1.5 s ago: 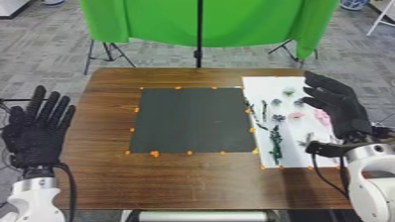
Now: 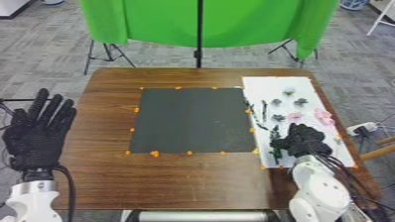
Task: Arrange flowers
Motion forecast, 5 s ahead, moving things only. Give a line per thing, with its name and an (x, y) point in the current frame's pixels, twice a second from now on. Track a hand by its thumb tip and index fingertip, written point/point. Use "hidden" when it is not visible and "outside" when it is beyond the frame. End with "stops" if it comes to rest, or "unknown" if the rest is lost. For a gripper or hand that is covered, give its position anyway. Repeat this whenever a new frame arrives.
leafy green sprig: (276, 144) (267, 136) (259, 128) (251, 120) hidden (171, 133) (162, 136) (160, 136) (158, 138) stops
left robot hand: (19, 111)/(44, 91) (18, 112)/(43, 92) (16, 113)/(42, 94) (15, 114)/(40, 95) (25, 110)/(50, 92) (44, 102)/(67, 85) (48, 98)/(71, 82) (37, 104)/(61, 88) (37, 107)/(62, 91) (38, 110)/(63, 95) (29, 116)/(52, 99)
right robot hand: (272, 144)/(280, 140) (263, 134)/(271, 129) (255, 125)/(262, 119) (247, 115)/(254, 108) (189, 113)/(195, 107) (169, 128)/(175, 119) (161, 132)/(168, 125) (159, 135)/(167, 126) (155, 147)/(163, 136) (151, 158)/(159, 145) (190, 140)/(197, 128)

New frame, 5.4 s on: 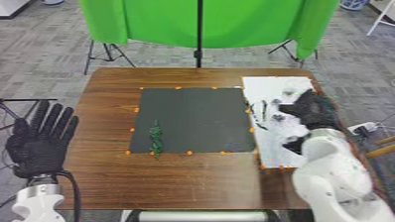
thin branched sprig with yellow-green buds: hidden (320, 147) (322, 147) (316, 140) (269, 121) (212, 122) (191, 131) (188, 134) (185, 136) stops
left robot hand: (20, 121)/(44, 102) (16, 120)/(41, 101) (18, 120)/(44, 102) (19, 122)/(45, 103) (26, 122)/(50, 104) (41, 114)/(64, 98) (48, 110)/(71, 95) (48, 112)/(71, 98) (48, 115)/(71, 100) (49, 116)/(72, 102) (51, 116)/(74, 102)
right robot hand: (279, 108)/(298, 101) (325, 138)/(341, 132) (326, 148)/(335, 143) (319, 144)/(327, 140) (273, 124)/(280, 118) (216, 123)/(222, 116) (196, 134)/(203, 125) (196, 140)/(203, 131) (195, 146)/(204, 136) (206, 141)/(217, 131) (225, 129)/(239, 118)

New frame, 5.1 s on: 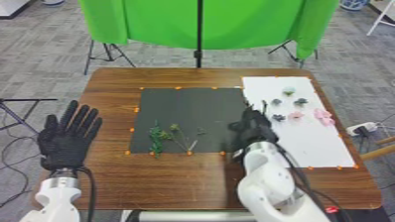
dark green forked stem: (257, 114) (257, 114) (257, 114) (255, 115) (251, 117) (227, 130) (225, 136) (221, 138) (218, 139) (217, 138) (213, 137)
left robot hand: (51, 117)/(75, 102) (50, 117)/(73, 103) (51, 118)/(74, 103) (52, 118)/(75, 103) (53, 118)/(76, 103) (56, 117)/(78, 103) (56, 116)/(78, 102) (52, 118)/(76, 103) (51, 119)/(75, 104) (55, 118)/(79, 104) (61, 118)/(84, 104)
right robot hand: (229, 126)/(244, 116) (242, 113)/(256, 104) (247, 112)/(256, 105) (249, 112)/(254, 104) (251, 112)/(256, 103) (226, 124)/(231, 115) (222, 131)/(227, 122) (229, 129)/(239, 119) (229, 139)/(240, 129) (224, 147)/(235, 140) (216, 149)/(226, 141)

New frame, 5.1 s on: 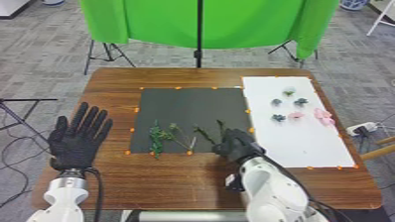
small blue flower: (278, 118) (278, 118) (278, 118) (278, 118) (277, 118) hidden hidden hidden (142, 141) stops
left robot hand: (62, 118)/(85, 104) (61, 118)/(85, 104) (59, 119)/(83, 105) (59, 118)/(82, 104) (58, 119)/(81, 104) (51, 121)/(74, 107) (42, 122)/(65, 107) (45, 118)/(64, 101) (49, 113)/(67, 96) (46, 115)/(65, 98) (41, 118)/(62, 102)
right robot hand: (214, 149)/(224, 141) (223, 140)/(235, 131) (272, 110)/(278, 96) (271, 123)/(276, 110) (270, 126)/(274, 116) (242, 120)/(246, 111) (185, 120)/(185, 110) (136, 133)/(133, 121) (137, 137)/(133, 125) (166, 128)/(165, 115) (202, 117)/(204, 102)

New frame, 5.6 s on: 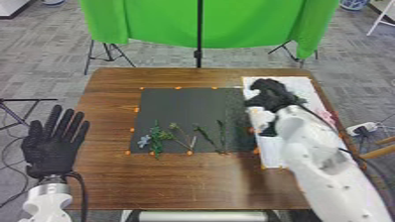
left robot hand: (35, 123)/(58, 107) (37, 124)/(59, 109) (40, 126)/(61, 111) (45, 126)/(67, 112) (51, 125)/(74, 112) (56, 114)/(80, 101) (55, 113)/(79, 100) (52, 118)/(76, 104) (50, 122)/(73, 108) stops
right robot hand: (246, 103)/(251, 87) (286, 121)/(291, 107) (292, 124)/(295, 115) (238, 114)/(238, 105) (169, 102)/(166, 92) (150, 113)/(146, 102) (155, 116)/(151, 104) (195, 110)/(193, 95) (262, 102)/(263, 88) (292, 107)/(296, 95) (322, 112)/(330, 102)

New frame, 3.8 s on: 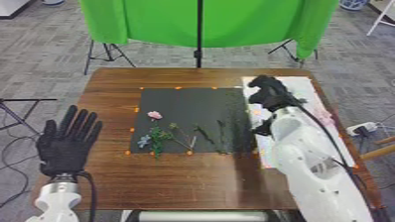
large pink flower: (324, 117) (324, 117) (324, 117) (322, 116) (313, 115) (282, 101) (238, 101) (194, 117) (169, 127) (170, 128) (170, 130)
left robot hand: (50, 122)/(73, 107) (49, 123)/(73, 108) (49, 124)/(72, 109) (50, 125)/(73, 111) (51, 126)/(75, 112) (52, 126)/(75, 112) (55, 124)/(78, 111) (60, 122)/(82, 109) (61, 122)/(83, 109) (56, 125)/(79, 111) (52, 128)/(75, 114)
right robot hand: (250, 100)/(249, 85) (280, 105)/(283, 92) (310, 110)/(316, 99) (319, 116)/(326, 107) (316, 117)/(319, 109) (288, 104)/(288, 96) (244, 105)/(242, 96) (199, 121)/(197, 110) (188, 126)/(186, 114) (227, 116)/(226, 102) (266, 106)/(265, 91)

